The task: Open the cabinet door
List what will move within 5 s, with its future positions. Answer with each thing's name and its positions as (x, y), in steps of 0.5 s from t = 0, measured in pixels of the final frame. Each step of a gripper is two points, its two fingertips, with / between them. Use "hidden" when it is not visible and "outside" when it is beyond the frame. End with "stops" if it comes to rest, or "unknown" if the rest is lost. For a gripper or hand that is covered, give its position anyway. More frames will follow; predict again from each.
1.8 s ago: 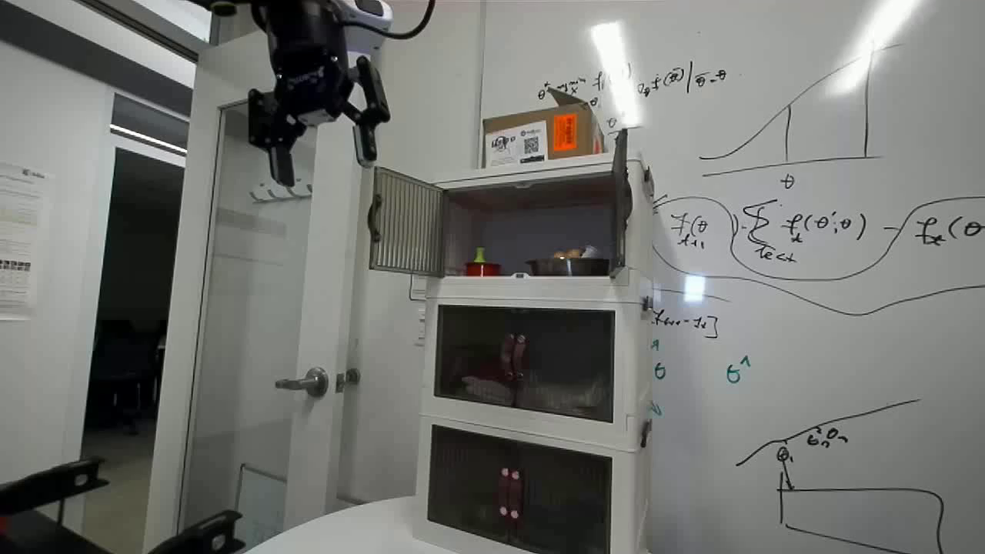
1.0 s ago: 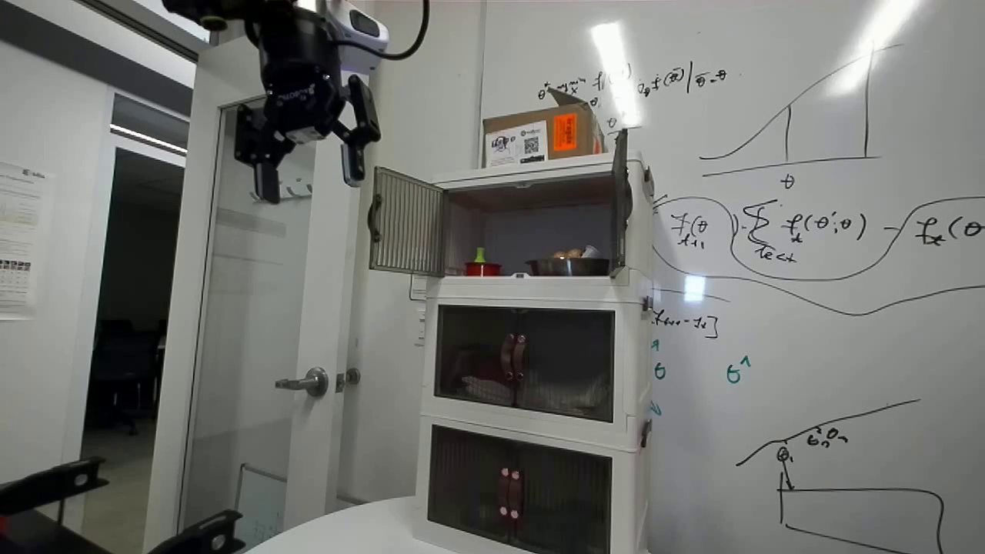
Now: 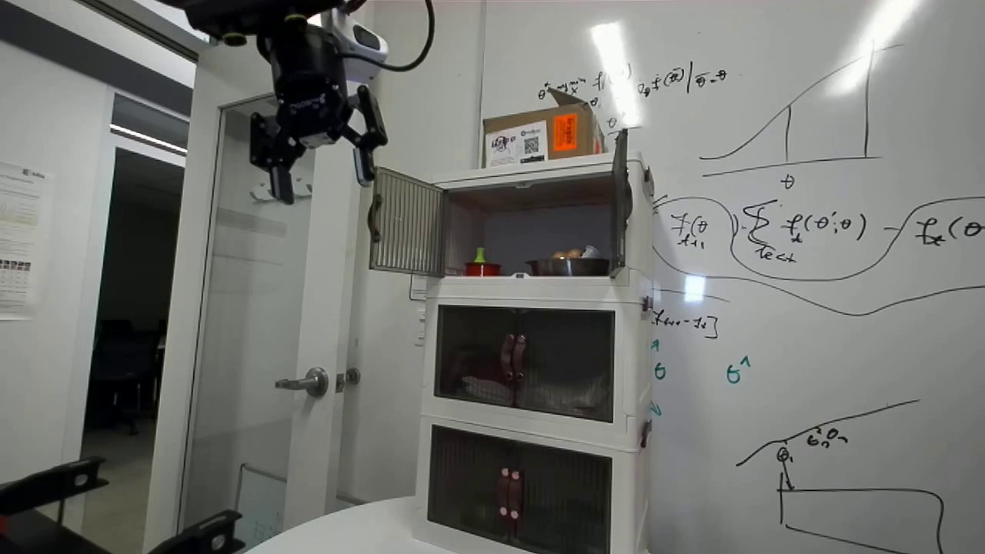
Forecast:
gripper: (363, 186)/(291, 204) (389, 210)/(325, 237) (424, 249)/(373, 298) (439, 256)/(406, 326) (439, 279)/(411, 351) (427, 291)/(405, 361) (410, 344)/(402, 391) (421, 365)/(421, 391) (453, 358)/(456, 367) (459, 362)/(464, 362) (468, 363)/(474, 358)

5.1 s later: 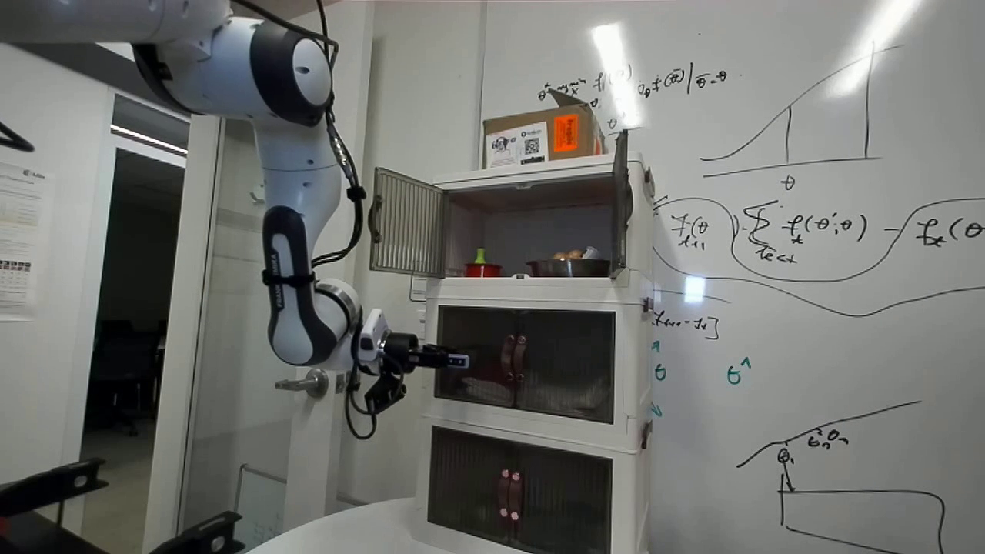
gripper: (470, 363)/(475, 357) (482, 364)/(488, 355) (492, 371)/(498, 360) (482, 371)/(486, 360) (486, 366)/(489, 357) (499, 367)/(503, 362) (504, 365)/(507, 363) (501, 369)/(501, 369) (493, 388)/(493, 388) (486, 372)/(487, 371) (483, 358)/(486, 354)

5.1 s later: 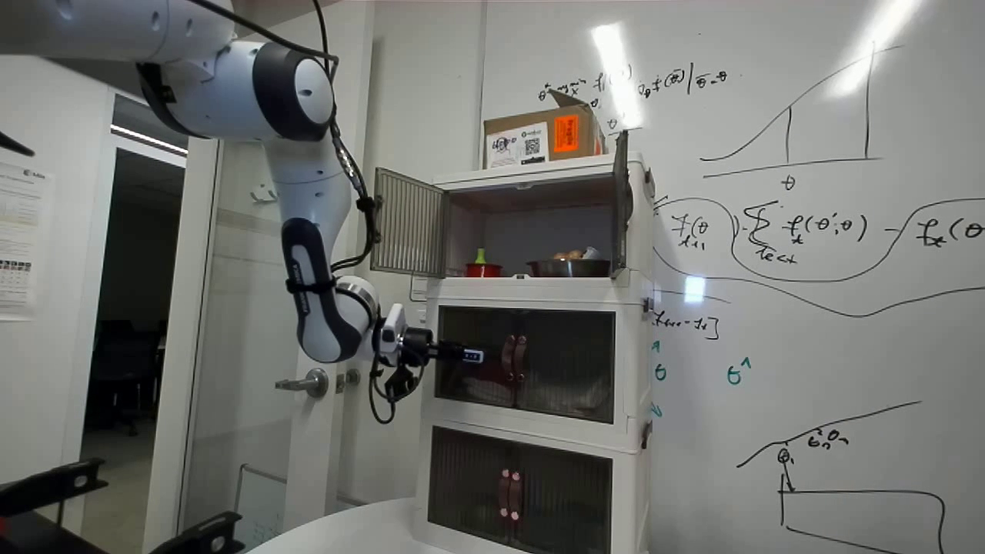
dark translucent cabinet door: (476, 357) (476, 357) (476, 357) (475, 357) (473, 357) (467, 358) (459, 359) (451, 360) stops
gripper: (484, 357)/(486, 353) (487, 356)/(488, 350) (505, 368)/(510, 361) (508, 369)/(510, 365) (506, 367)/(506, 367) (496, 368)/(496, 368) (474, 368)/(475, 367) (454, 368)/(458, 370) (433, 366)/(436, 370) (411, 359)/(402, 372) (385, 338)/(362, 349)

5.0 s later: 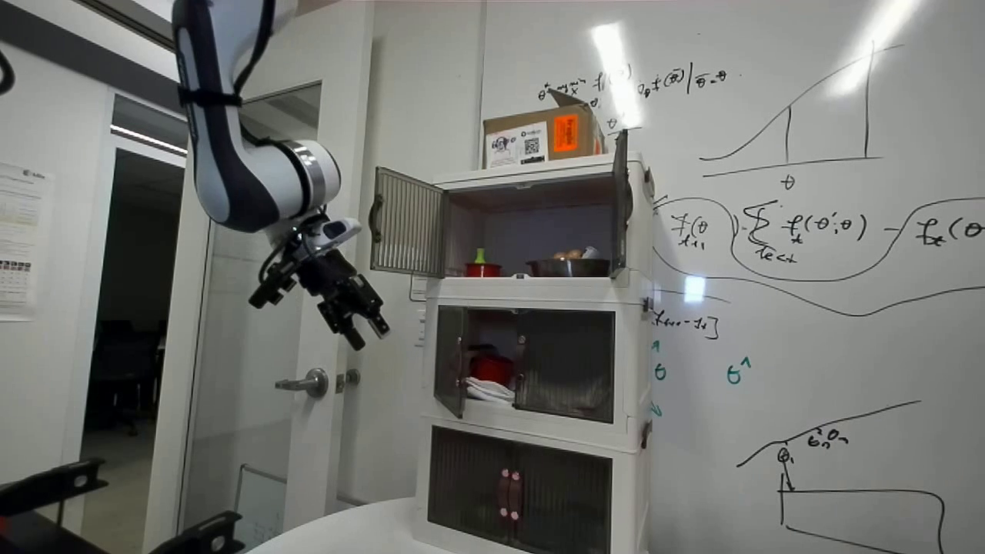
dark translucent cabinet door: (449, 360) (449, 360) (449, 360) (449, 360) (449, 360) (449, 360) (449, 360) (434, 359) (418, 357) (410, 357) (408, 357)
gripper: (385, 338)/(362, 349) (396, 331)/(361, 353) (449, 268)/(413, 286) (445, 278)/(409, 295) (445, 296)/(404, 309) (466, 300)/(424, 313) (476, 307)/(435, 321) (455, 317)/(414, 326) (444, 301)/(404, 304) (451, 296)/(413, 296) (483, 286)/(447, 288)

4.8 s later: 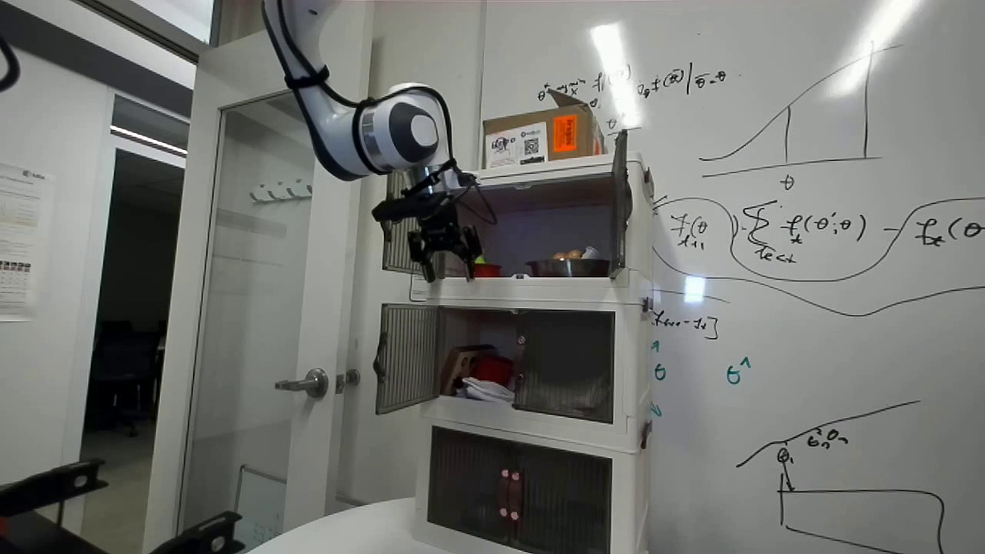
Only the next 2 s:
gripper: (472, 283)/(435, 284) (497, 300)/(459, 304) (489, 326)/(442, 328) (437, 310)/(388, 303) (455, 298)/(403, 292)

